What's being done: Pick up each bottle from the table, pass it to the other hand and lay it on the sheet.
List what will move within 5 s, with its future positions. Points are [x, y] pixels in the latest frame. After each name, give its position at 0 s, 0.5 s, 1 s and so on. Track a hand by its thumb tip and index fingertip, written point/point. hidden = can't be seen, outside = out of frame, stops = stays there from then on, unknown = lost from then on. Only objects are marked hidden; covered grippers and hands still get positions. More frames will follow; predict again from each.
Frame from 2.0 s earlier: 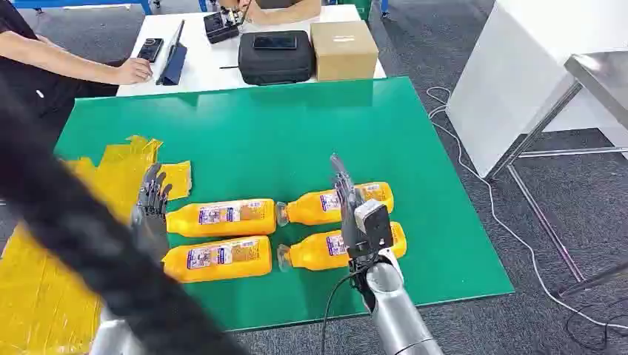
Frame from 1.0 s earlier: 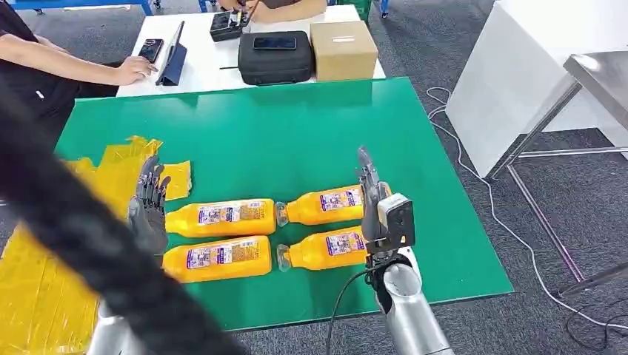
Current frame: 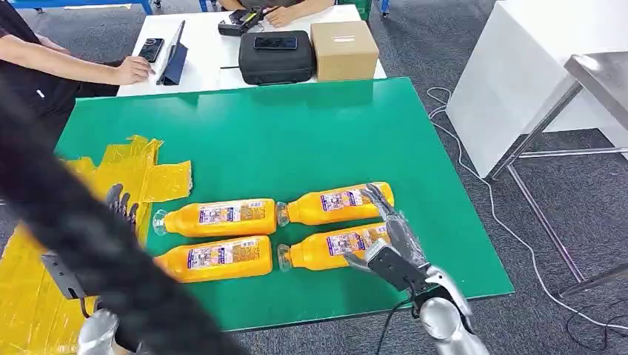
orange juice bottle: [345, 247] [345, 247] [345, 243] [342, 243] [338, 245] [338, 245] [337, 243] [337, 246] [336, 251] [326, 237] [300, 187]
orange juice bottle: [209, 260] [209, 260] [209, 260] [209, 260] [209, 260] [209, 260] [209, 260] [209, 260] [209, 260] [200, 263] [193, 266]
left robot hand: [96, 228]/[117, 185] [90, 233]/[107, 192] [87, 231]/[105, 189] [85, 231]/[102, 189] [84, 231]/[100, 190] [82, 230]/[98, 188] [81, 229]/[99, 187] [80, 226]/[97, 183] [79, 228]/[96, 185] [80, 231]/[96, 190] [111, 215]/[117, 179]
right robot hand: [345, 256]/[364, 188] [361, 257]/[372, 214] [366, 253]/[376, 212] [368, 258]/[372, 215] [368, 268]/[361, 221] [366, 276]/[355, 227] [361, 279]/[352, 228] [359, 277]/[351, 228] [358, 277]/[350, 233] [351, 265]/[346, 220] [327, 220]/[325, 175]
human hand (person in black shirt) on the left: [145, 63]/[154, 73] [144, 68]/[156, 77] [145, 67]/[157, 74] [145, 67]/[157, 74] [143, 68]/[154, 75] [145, 66]/[157, 72] [146, 64]/[158, 69] [88, 105]/[93, 113] [75, 119]/[79, 127] stops
human hand (person in black shirt) on the right: [55, 47]/[67, 53] [57, 50]/[70, 54] [58, 51]/[70, 55] [60, 51]/[71, 56] [61, 52]/[72, 57] [61, 53]/[73, 58] [62, 54]/[76, 60] [90, 65]/[108, 61] [112, 75]/[126, 63] [107, 70]/[121, 63] outside
human hand (controller operator) on the right: [265, 10]/[265, 18] [269, 2]/[266, 9] [269, 5]/[265, 10] [263, 5]/[260, 10] [253, 2]/[251, 8] [243, 2]/[239, 7] [250, 3]/[245, 9] [279, 7]/[284, 16] [253, 5]/[251, 12] [242, 2]/[237, 8] [247, 2]/[244, 9]

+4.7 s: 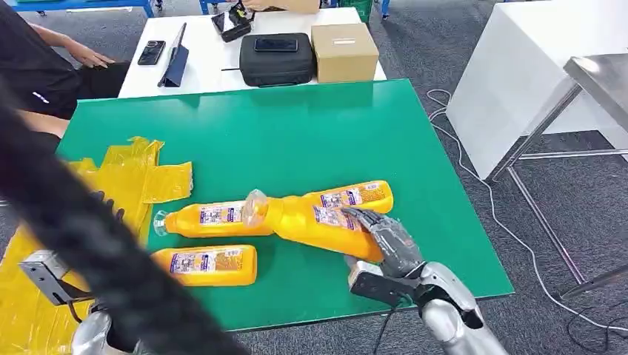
orange juice bottle: [319, 226] [288, 161] [257, 96] [218, 130] [186, 174] [172, 210] [165, 212] [157, 211] [149, 209] [105, 179] [95, 159]
left robot hand: [80, 233]/[97, 192] [132, 202]/[130, 170] [184, 171]/[163, 148] [191, 184]/[162, 152] [191, 196]/[157, 159] [180, 205]/[153, 168] [173, 206]/[153, 173] [165, 204]/[141, 175] [157, 202]/[130, 177] [116, 186]/[87, 152] [102, 181]/[78, 135]
right robot hand: [347, 258]/[342, 210] [313, 195]/[314, 151] [280, 132]/[286, 92] [241, 166]/[249, 123] [216, 207]/[216, 163] [213, 241]/[199, 195] [221, 240]/[206, 191] [241, 227]/[232, 174] [262, 213]/[258, 157] [283, 208]/[282, 149] [291, 208]/[288, 149]
human hand (person in black shirt) on the left: [74, 122]/[77, 130] [72, 122]/[76, 130] [71, 122]/[75, 129] [76, 111]/[81, 119] [78, 106]/[84, 114] [77, 108]/[82, 116] [76, 110]/[81, 118] [74, 114]/[78, 122] [71, 118]/[76, 126] stops

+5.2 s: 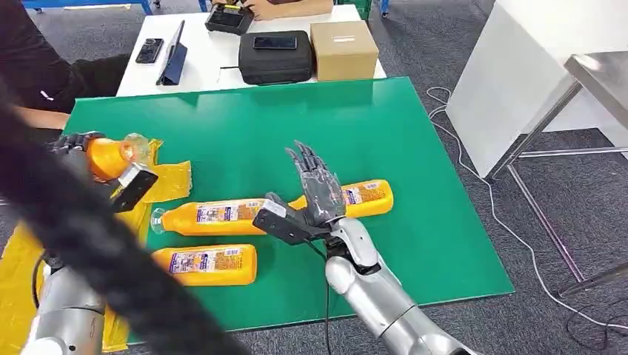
orange juice bottle: [106, 160] [137, 170] [169, 179] [207, 155] [227, 124] [241, 105] [219, 105] [189, 109] [159, 113] [139, 86] [137, 70]
left robot hand: [110, 184]/[90, 135] [141, 195]/[126, 150] [172, 206]/[162, 166] [186, 223]/[180, 186] [182, 226]/[178, 187] [75, 253]/[65, 210] [38, 255]/[34, 218] [24, 249]/[30, 220] [11, 242]/[25, 223] [9, 233]/[25, 215] [12, 224]/[27, 203]
right robot hand: [289, 208]/[286, 149] [283, 209]/[276, 152] [276, 210]/[266, 155] [273, 211]/[261, 154] [272, 212]/[259, 157] [266, 247]/[257, 191] [258, 265]/[247, 209] [250, 277]/[236, 221] [241, 290]/[225, 233] [239, 294]/[223, 241] [239, 293]/[223, 243]
human hand (person in black shirt) on the left: [74, 116]/[78, 124] [74, 116]/[79, 124] [75, 116]/[80, 124] [73, 119]/[78, 128] [73, 121]/[77, 129] [85, 73]/[91, 64] [101, 73]/[107, 67] [118, 89]/[124, 91] [134, 105]/[140, 115] [133, 98]/[145, 110] [134, 92]/[148, 103]

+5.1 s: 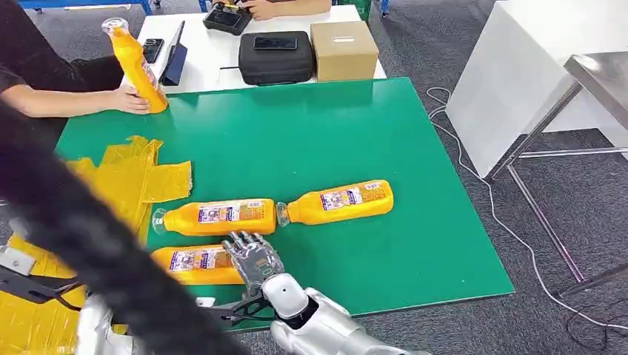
orange juice bottle: [193, 266] [193, 266] [193, 266] [191, 271] [209, 242] [227, 212] [245, 183] [243, 163] [209, 165] [204, 175] [193, 171]
orange juice bottle: [218, 218] [218, 218] [218, 218] [218, 218] [218, 217] [218, 216] [218, 215] [221, 201] [221, 207] stops
left robot hand: [13, 222]/[27, 201] [12, 218]/[27, 198] [12, 218]/[27, 198] [12, 218]/[27, 198] [11, 224]/[28, 202] [10, 230]/[29, 207] [9, 236]/[29, 211] [44, 216]/[67, 172] [126, 194]/[125, 166] [146, 194]/[124, 167] [133, 198]/[113, 177]
right robot hand: [239, 292]/[223, 242] [237, 290]/[220, 240] [237, 289]/[220, 239] [234, 291]/[216, 246] [248, 270]/[237, 223] [262, 249]/[258, 200] [276, 228]/[280, 177] [278, 210]/[284, 156] [256, 207]/[251, 152] [252, 218]/[246, 162] [245, 215]/[240, 156]
human hand (person in black shirt) on the left: [134, 91]/[149, 103] [138, 94]/[152, 106] [138, 94]/[151, 106] [137, 94]/[150, 107] [137, 94]/[150, 107] [137, 94]/[150, 108] [137, 94]/[150, 108] [136, 94]/[150, 107] [129, 82]/[135, 94] stops

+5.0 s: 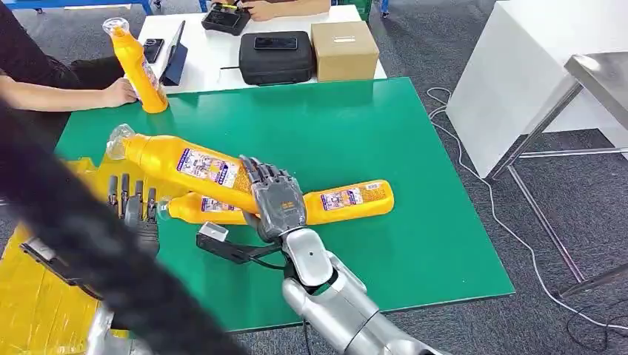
orange juice bottle: [193, 171] [178, 185] [168, 198] [157, 202] [135, 206] [133, 211] [133, 219] [123, 212] [111, 202] [98, 191] [103, 212]
left robot hand: [133, 198]/[113, 177] [136, 199]/[115, 185] [137, 198]/[117, 187] [143, 198]/[121, 184] [156, 200]/[126, 181] [154, 204]/[128, 185] [154, 211]/[128, 196] [144, 212]/[115, 198] [131, 212]/[99, 197] [118, 211]/[82, 196] [112, 228]/[84, 206]
right robot hand: [245, 215]/[240, 156] [233, 225]/[226, 168] [225, 236]/[214, 179] [217, 237]/[201, 180] [204, 234]/[179, 179] [201, 236]/[175, 184] [199, 242]/[174, 192] [226, 241]/[210, 191] [259, 238]/[255, 189] [292, 235]/[300, 186] [294, 232]/[300, 184]

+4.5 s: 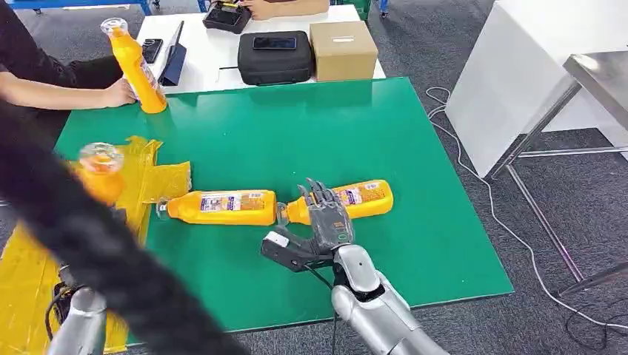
orange juice bottle: [98, 191] [103, 212] [108, 233] [110, 247] [110, 257] [110, 260] [110, 258] hidden hidden [103, 92] [129, 95]
left robot hand: [118, 211]/[82, 196] [112, 228]/[84, 206] [106, 246]/[86, 217] [80, 252]/[62, 224] [43, 250]/[22, 228] [25, 252]/[5, 226] [20, 256]/[4, 219] [11, 257]/[3, 223] [5, 258]/[3, 228] stops
right robot hand: [292, 235]/[300, 186] [294, 232]/[300, 184] [296, 230]/[300, 182] [303, 225]/[308, 177] [314, 220]/[320, 170] [323, 217]/[328, 167] [330, 216]/[334, 166] [343, 217]/[345, 171] [352, 217]/[354, 174] [354, 216]/[357, 173] [356, 215]/[362, 173]
human hand (person in black shirt) on the left: [130, 84]/[136, 96] [131, 84]/[138, 96] [132, 84]/[139, 96] [127, 85]/[134, 92] [118, 86]/[124, 84] outside outside outside outside [104, 108]/[126, 128] [99, 116]/[111, 127]

